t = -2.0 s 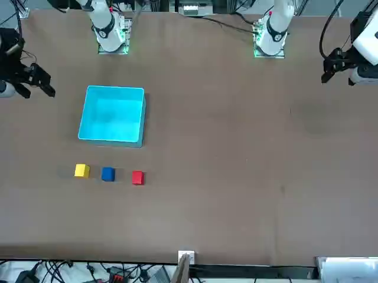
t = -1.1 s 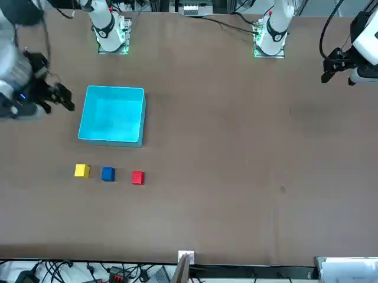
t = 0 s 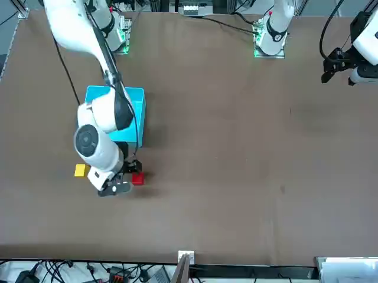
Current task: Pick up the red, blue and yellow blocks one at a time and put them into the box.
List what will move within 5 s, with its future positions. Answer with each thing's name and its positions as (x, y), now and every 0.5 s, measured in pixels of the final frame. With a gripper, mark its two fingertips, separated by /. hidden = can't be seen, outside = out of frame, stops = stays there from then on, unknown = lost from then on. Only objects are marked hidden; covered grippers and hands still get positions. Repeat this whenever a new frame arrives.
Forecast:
red block: (138, 177) (138, 177) (138, 177) (139, 178) (138, 179) (125, 158) (118, 132) (121, 108) (128, 106) (129, 110) (129, 120)
left gripper: (140, 170)/(125, 175) (146, 176)/(131, 177) (148, 176)/(132, 178) (148, 176)/(132, 178) (146, 177)/(132, 179) (134, 156)/(119, 158) (127, 129)/(112, 132) (128, 104)/(114, 107) (137, 103)/(122, 106) (137, 104)/(122, 106) (132, 111)/(116, 112)

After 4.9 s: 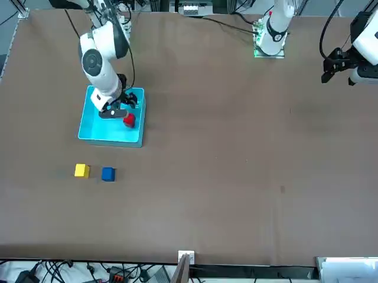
blue block: (108, 174) (108, 174) (108, 174) (108, 174) (108, 174) (108, 174) (108, 175) (101, 162) (100, 136) (111, 109) (116, 106)
left gripper: (136, 106)/(120, 106) (121, 128)/(104, 130) (113, 154)/(96, 157) (115, 168)/(99, 171) (117, 172)/(101, 174) (118, 173)/(102, 175) (117, 173)/(102, 176) (110, 161)/(95, 163) (108, 135)/(93, 137) (119, 107)/(105, 109) (124, 103)/(110, 106)

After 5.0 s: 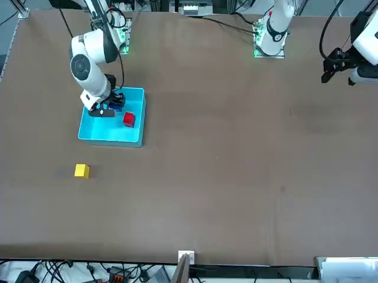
yellow block: (82, 171) (82, 171) (82, 171) (82, 171) (82, 171) (82, 171) (82, 171) (82, 171) (81, 172) (74, 155) (78, 136)
left gripper: (124, 103)/(110, 106) (126, 101)/(110, 105) (104, 119)/(87, 122) (87, 138)/(70, 140) (83, 159)/(70, 162) (84, 166)/(74, 171) (86, 168)/(78, 175) (89, 169)/(81, 176) (90, 170)/(81, 176) (82, 154)/(74, 160) (86, 135)/(79, 141)

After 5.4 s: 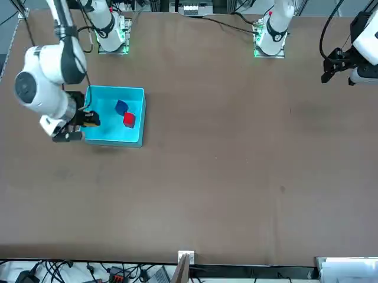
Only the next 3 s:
yellow block: (90, 120) (100, 112) (100, 110) (99, 111) (102, 114) stops
left gripper: (99, 118)/(91, 123) (108, 111)/(98, 115) (108, 109)/(97, 113) (104, 111)/(91, 114) (102, 115)/(87, 116) (78, 108)/(57, 110) (60, 98)/(35, 100)

